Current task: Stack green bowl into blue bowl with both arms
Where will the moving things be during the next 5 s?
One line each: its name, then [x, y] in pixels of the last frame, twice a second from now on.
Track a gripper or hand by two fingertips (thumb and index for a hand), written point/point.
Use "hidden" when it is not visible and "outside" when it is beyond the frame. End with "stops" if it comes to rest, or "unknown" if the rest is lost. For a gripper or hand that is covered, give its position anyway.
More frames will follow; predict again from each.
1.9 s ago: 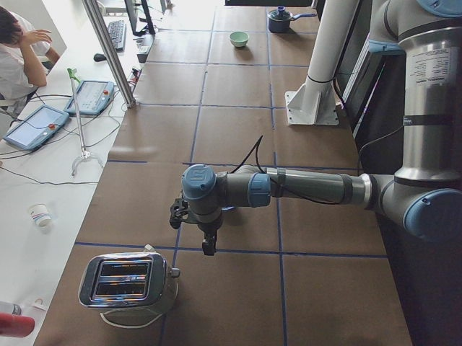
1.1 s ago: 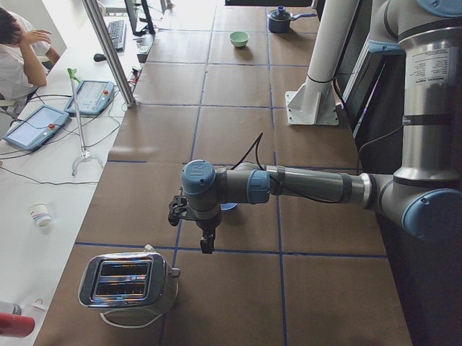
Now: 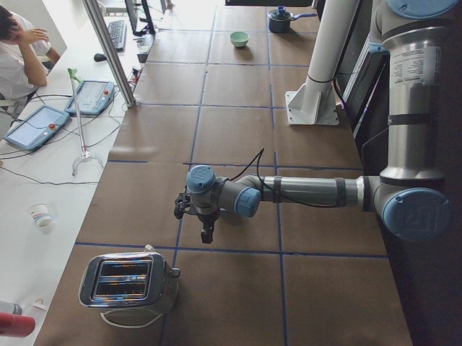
blue bowl: hidden hidden [226, 200] hidden hidden hidden [230, 99] stops
person's hand: [34, 30]/[48, 30] [25, 24]/[34, 21] [21, 21]/[27, 17] [25, 25]/[34, 23] [26, 25]/[36, 24] [26, 24]/[35, 23] [26, 23]/[35, 22] [26, 24]/[35, 23] [26, 24]/[36, 24] [31, 27]/[42, 27] [30, 26]/[39, 25]
robot's left gripper: [211, 236]/[215, 214] [216, 222]/[218, 202] [225, 219]/[227, 203] [214, 187]/[215, 186] [222, 129]/[222, 129] [233, 109]/[233, 108] [233, 109]/[233, 109] [234, 110]/[234, 109] [235, 111]/[234, 106] [230, 108]/[227, 94] [222, 106]/[220, 91]
robot's right gripper: [230, 9]/[231, 4] [231, 12]/[231, 7] [231, 14]/[231, 10] [232, 16]/[231, 12] [231, 16]/[231, 13] [232, 16]/[231, 13] [232, 17]/[231, 14] [232, 17]/[231, 14] [232, 17]/[231, 14] [235, 21]/[233, 18] [241, 29]/[239, 26]

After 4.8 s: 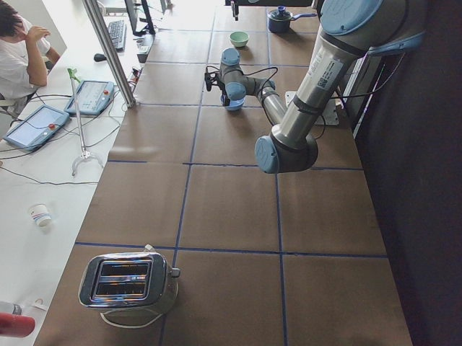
green bowl: [239, 39] [239, 39] [239, 39] hidden hidden hidden hidden [233, 92] [232, 93] [232, 96] hidden
person's hand: [35, 28]/[46, 29] [20, 21]/[23, 16] [16, 21]/[16, 14] [15, 20]/[15, 12] [14, 18]/[15, 10] [14, 17]/[15, 9] [13, 18]/[14, 11] [12, 18]/[13, 13] stops
robot's left gripper: [223, 106]/[221, 91] [222, 106]/[220, 91] [223, 106]/[220, 91] [222, 103]/[220, 88] [218, 96]/[215, 79] stops
robot's right gripper: [240, 26]/[237, 23] [243, 35]/[240, 32] [241, 40]/[239, 38] [239, 41]/[239, 40] [230, 50]/[230, 50] [230, 76]/[230, 76] [234, 88]/[234, 88] [235, 91]/[235, 90] [234, 91]/[234, 91] [232, 95]/[233, 93] [227, 75]/[232, 74]

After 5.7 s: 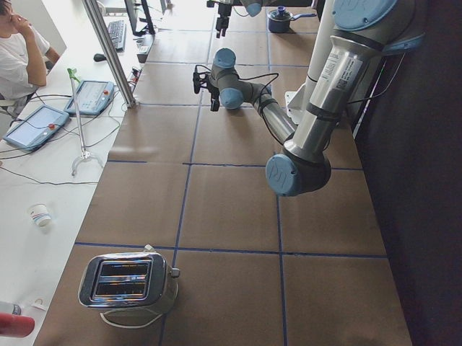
person's hand: [12, 20]/[12, 14] [12, 20]/[13, 15] [12, 20]/[12, 14] [12, 20]/[11, 13] [13, 21]/[13, 15] [12, 22]/[11, 16] [10, 23]/[9, 17] [15, 24]/[16, 18] [20, 24]/[23, 20] [25, 24]/[31, 22] [35, 27]/[41, 25]
robot's left gripper: [212, 110]/[211, 93] [197, 156]/[201, 137] [184, 208]/[196, 187] [187, 251]/[195, 224] [198, 250]/[204, 224] [201, 241]/[209, 217] [198, 240]/[208, 216] [199, 243]/[208, 219] [205, 248]/[213, 223] stops
robot's right gripper: [219, 40]/[224, 39] [221, 19]/[222, 16] [226, 8]/[225, 3] [230, 7]/[228, 2] stops

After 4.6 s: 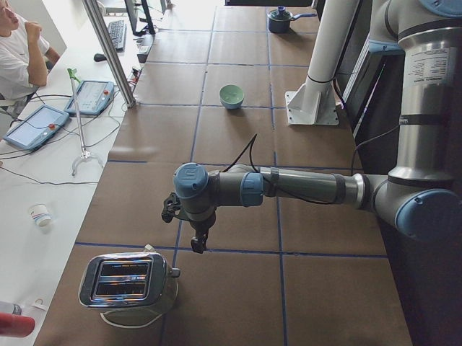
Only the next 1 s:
person's hand: [25, 24]/[32, 22] [36, 28]/[42, 26] [47, 31]/[53, 29]

